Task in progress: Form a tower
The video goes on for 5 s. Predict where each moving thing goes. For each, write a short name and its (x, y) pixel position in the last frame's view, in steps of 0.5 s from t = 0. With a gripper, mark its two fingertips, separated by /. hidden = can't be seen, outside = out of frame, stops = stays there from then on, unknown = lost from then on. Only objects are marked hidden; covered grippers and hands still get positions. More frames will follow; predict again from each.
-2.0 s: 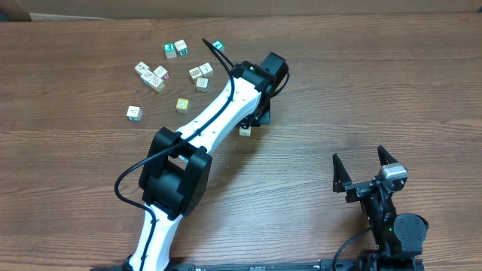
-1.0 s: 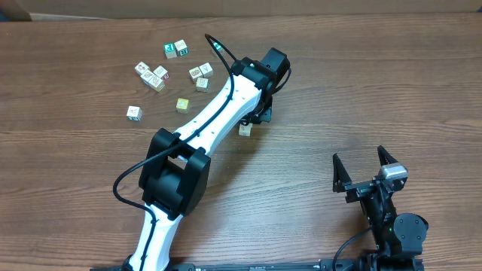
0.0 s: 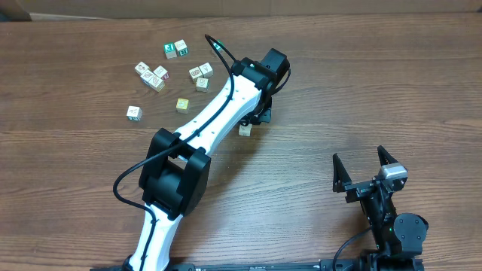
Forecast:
robot's left gripper: (243, 118)/(248, 119) (242, 119)/(248, 120) (240, 121)/(249, 122) (234, 120)/(255, 123) (237, 123)/(253, 125) (237, 125)/(251, 127) (238, 129)/(250, 131) (239, 130)/(249, 130) (240, 130)/(250, 130) (236, 121)/(254, 122) (232, 68)/(257, 72)

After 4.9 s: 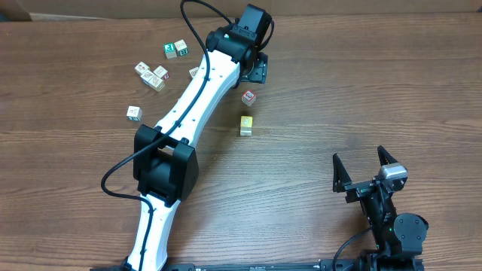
red-topped wooden block: (249, 98) (249, 98) hidden hidden (249, 98) hidden hidden (249, 120) (248, 118) (248, 117) hidden
robot's left gripper: (230, 70)/(256, 72) (240, 81)/(258, 86) (243, 96)/(255, 101) (243, 96)/(255, 100) (245, 96)/(253, 98) (246, 84)/(253, 87) (233, 74)/(241, 74) (247, 111)/(253, 112) (243, 119)/(249, 119) stops

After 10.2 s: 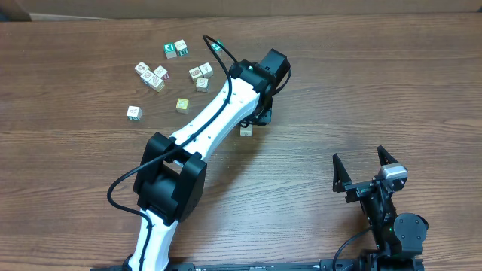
robot's left gripper: (239, 118)/(253, 119) (239, 119)/(253, 121) (239, 121)/(251, 123) (239, 122)/(250, 123) (239, 123)/(250, 124) (236, 124)/(248, 125) (237, 120)/(249, 121) (236, 123)/(254, 124) (239, 127)/(253, 128) stops

